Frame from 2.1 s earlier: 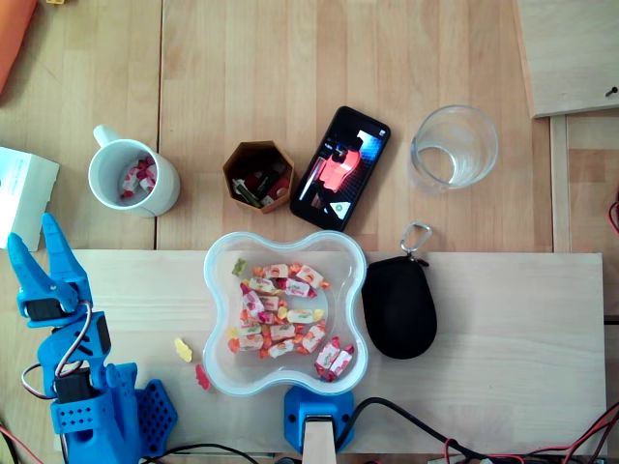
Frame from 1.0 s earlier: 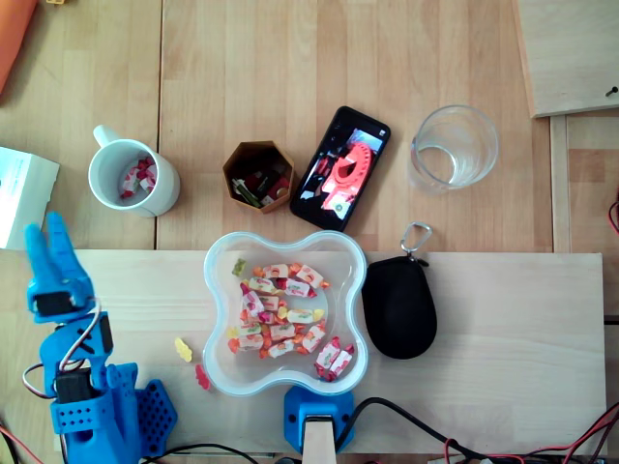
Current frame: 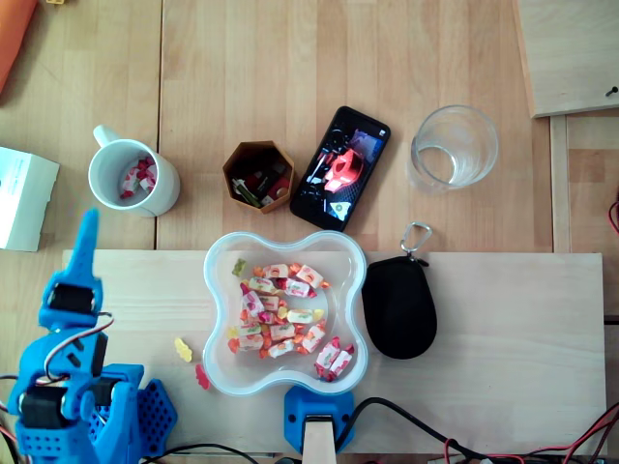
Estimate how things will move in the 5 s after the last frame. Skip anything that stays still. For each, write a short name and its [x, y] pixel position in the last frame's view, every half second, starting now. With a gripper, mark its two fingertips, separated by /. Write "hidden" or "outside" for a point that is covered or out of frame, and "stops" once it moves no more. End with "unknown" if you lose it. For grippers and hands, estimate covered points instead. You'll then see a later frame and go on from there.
gripper: [91, 225]/[98, 203] [159, 276]/[195, 253] [205, 310]/[252, 299] [222, 303]/[269, 294] [237, 313]/[284, 307] [237, 315]/[285, 308] [248, 307]/[294, 300] [239, 296]/[280, 287] [234, 298]/[271, 288] [238, 295]/[275, 285] [238, 295]/[275, 285]

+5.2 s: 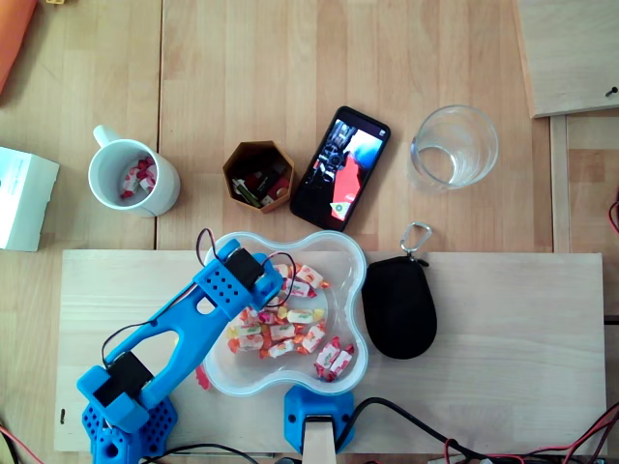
gripper: [238, 295]/[272, 286] [238, 295]/[267, 287] [237, 298]/[264, 285] [240, 304]/[266, 292] [241, 307]/[266, 294] [246, 302]/[271, 288] [253, 297]/[278, 283] [251, 297]/[277, 281] [249, 299]/[274, 284] [256, 293]/[281, 277] [241, 308]/[265, 292]

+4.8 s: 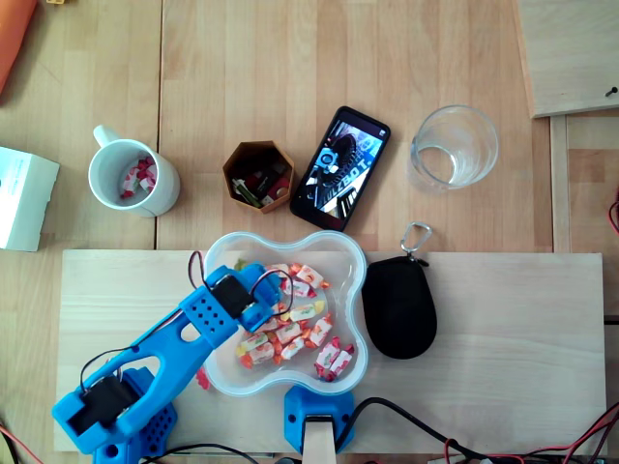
pink and white wrapped candy: hidden hidden hidden hidden hidden hidden hidden hidden [281, 255] [256, 206] [204, 174]
gripper: [247, 301]/[272, 285] [241, 310]/[265, 294] [241, 310]/[265, 293] [239, 312]/[263, 295] [238, 313]/[261, 297] [238, 313]/[247, 306] [239, 312]/[248, 306] [268, 283]/[277, 277] [283, 241]/[291, 234] [255, 200]/[263, 193] [208, 172]/[215, 164]

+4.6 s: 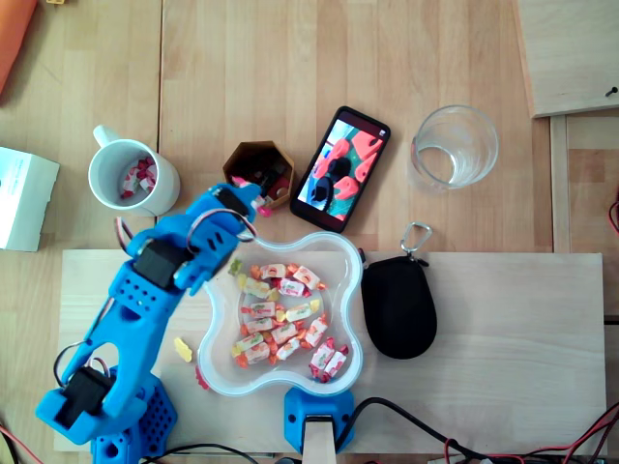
pink and white wrapped candy: [251, 196] [193, 169] [150, 159] [125, 160] [117, 165] [118, 171] [118, 171] [141, 173] stops
gripper: [248, 195]/[256, 188] [193, 166]/[200, 158] [131, 157]/[138, 149] [114, 152]/[120, 143] [109, 166]/[116, 158] [111, 172]/[118, 163] [111, 172]/[118, 164] [110, 172]/[120, 160] [111, 173]/[119, 163] [106, 163]/[106, 163] [14, 173]/[14, 173]

